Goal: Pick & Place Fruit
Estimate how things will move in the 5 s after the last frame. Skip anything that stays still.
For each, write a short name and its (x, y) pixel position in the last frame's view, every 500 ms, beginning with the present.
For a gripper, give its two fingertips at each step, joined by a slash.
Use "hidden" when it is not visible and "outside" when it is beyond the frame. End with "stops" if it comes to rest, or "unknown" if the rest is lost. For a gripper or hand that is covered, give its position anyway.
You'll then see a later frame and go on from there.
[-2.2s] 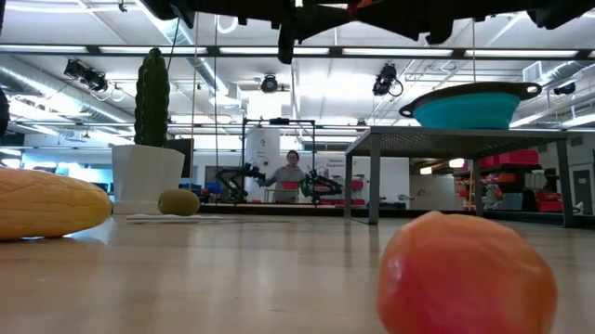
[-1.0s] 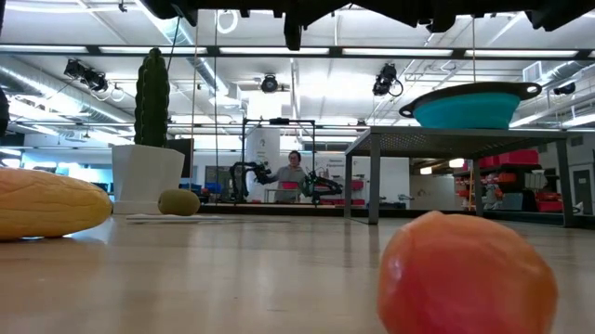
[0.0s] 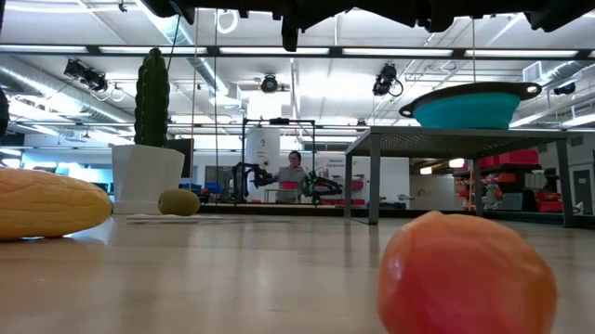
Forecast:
robot's left gripper: (359, 5)/outside (354, 10)/outside outside outside (330, 0)/outside (329, 2)/outside (326, 15)/outside (297, 71)/(307, 60) (232, 110)/(248, 113) (208, 144)/(224, 151) (200, 167)/(219, 173)
robot's right gripper: outside (350, 14)/(352, 11) (376, 47)/(384, 40) (404, 61)/(414, 52) (427, 71)/(438, 68) (431, 80)/(445, 78) (410, 54)/(419, 64) (408, 15)/(389, 38) outside/(378, 21) stops

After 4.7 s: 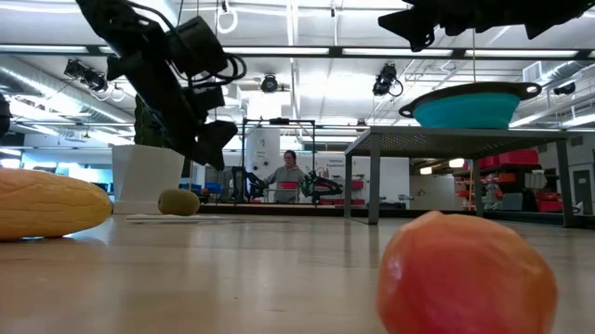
brown kiwi: (178, 203) (178, 203) (178, 203) (180, 203) (181, 202) (246, 162) (286, 73) (305, 70) (323, 67) (338, 65) (338, 70)
robot's left gripper: (205, 161)/(222, 167) (192, 176)/(213, 183) (179, 193)/(203, 198) (172, 199)/(197, 204) (176, 201)/(194, 204) (246, 166)/(258, 154) (292, 83)/(296, 57) (328, 70)/(337, 41) (343, 72)/(354, 41) (342, 77)/(353, 47) (342, 83)/(353, 55)
robot's right gripper: outside/(378, 22) outside/(378, 24) outside/(378, 24) outside/(378, 24) outside/(378, 24) (400, 1)/(378, 23) (363, 10)/(348, 17) (346, 14)/(334, 8) (352, 39)/(335, 26) (343, 64)/(329, 50) (338, 66)/(326, 51)

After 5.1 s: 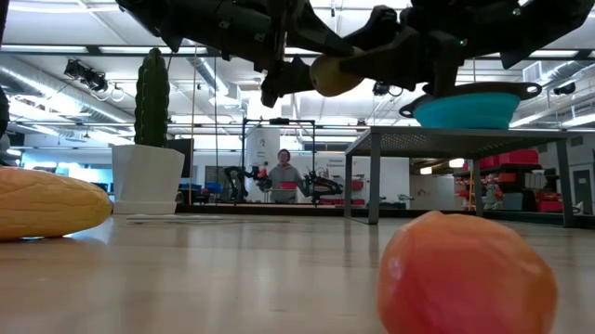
brown kiwi: (338, 71) (338, 71) (338, 70) (339, 69) (339, 69) (339, 70) (340, 65) (340, 62) (342, 60) (351, 62) (363, 69)
robot's left gripper: (342, 83)/(353, 55) (342, 82)/(354, 53) (343, 81)/(354, 52) (345, 77)/(355, 47) (346, 76)/(355, 47) (343, 81)/(353, 54) (345, 75)/(355, 46) (346, 74)/(355, 45) (347, 68)/(359, 35) (323, 52)/(338, 16) (309, 42)/(328, 11)
robot's right gripper: (338, 68)/(326, 52) (338, 67)/(327, 53) (338, 67)/(327, 55) (337, 67)/(327, 54) (338, 68)/(328, 56) (341, 73)/(328, 54) (339, 72)/(328, 52) (337, 64)/(329, 50) (339, 59)/(331, 45) (342, 43)/(338, 28) (347, 55)/(356, 44)

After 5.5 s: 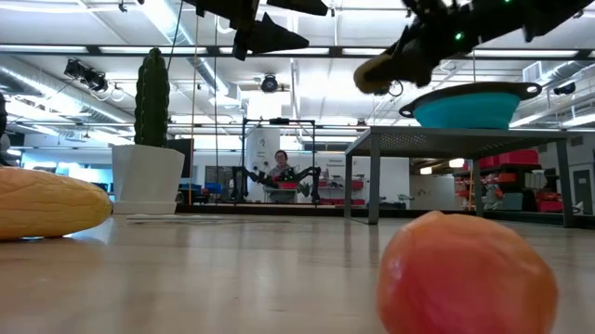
brown kiwi: (376, 75) (425, 67) (441, 72) hidden hidden hidden hidden hidden hidden hidden hidden
long yellow fruit: (46, 204) (46, 204) (46, 204) (46, 204) (46, 204) (46, 204) (49, 203) (55, 200) (53, 200) (120, 138) (340, 16)
robot's left gripper: (309, 43)/(327, 13) (309, 47)/(328, 17) (303, 57)/(323, 31) (303, 59)/(323, 33) (298, 73)/(316, 40) (202, 95)/(217, 59) (79, 138)/(79, 113) (51, 195)/(42, 193) (63, 222)/(45, 230) (161, 168)/(153, 161) outside
robot's right gripper: (364, 75)/(370, 64) (414, 60)/(425, 58) (427, 69)/(442, 67) (428, 72)/(448, 66) (418, 18)/(408, 37) (459, 38)/(421, 63) (434, 52)/(400, 74) (427, 39)/(395, 64) (418, 25)/(388, 51) outside/(390, 29) (413, 27)/(388, 49)

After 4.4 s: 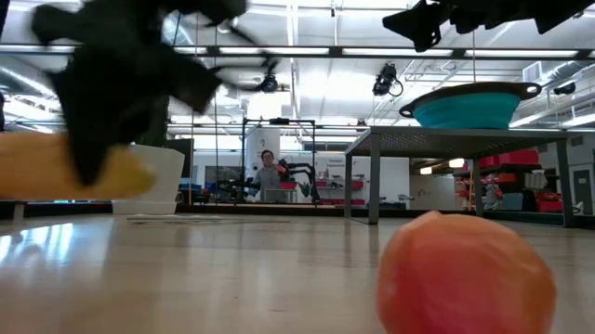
long yellow fruit: (67, 168) (332, 19) (372, 5) (378, 7) (380, 3) (382, 2) (382, 2) (384, 6) (419, 10) (462, 15) (459, 43)
robot's left gripper: (101, 194)/(87, 190) (348, 11)/(354, 18) outside outside outside outside outside outside outside (363, 32)/(388, 5) (361, 49)/(381, 22)
robot's right gripper: outside/(383, 23) (415, 25)/(389, 51) outside/(388, 19) (415, 4)/(388, 26) outside/(383, 18) outside/(362, 8) outside/(366, 2) outside/(367, 8) (384, 32)/(385, 43) (448, 36)/(464, 33) (447, 71)/(461, 64)

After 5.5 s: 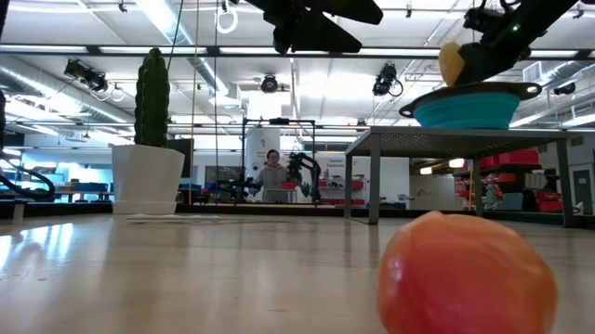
robot's left gripper: (361, 48)/(381, 22) (360, 50)/(380, 24) (359, 52)/(379, 26) (357, 54)/(377, 29) (348, 41)/outside (333, 51)/(330, 13) (332, 57)/(348, 45) outside outside outside outside
robot's right gripper: (453, 90)/(465, 86) (455, 93)/(470, 87) (458, 93)/(475, 87) (450, 52)/(464, 58) (492, 14)/(462, 54) outside/(453, 40) outside/(433, 27) outside/(420, 24) outside/(398, 20) outside outside

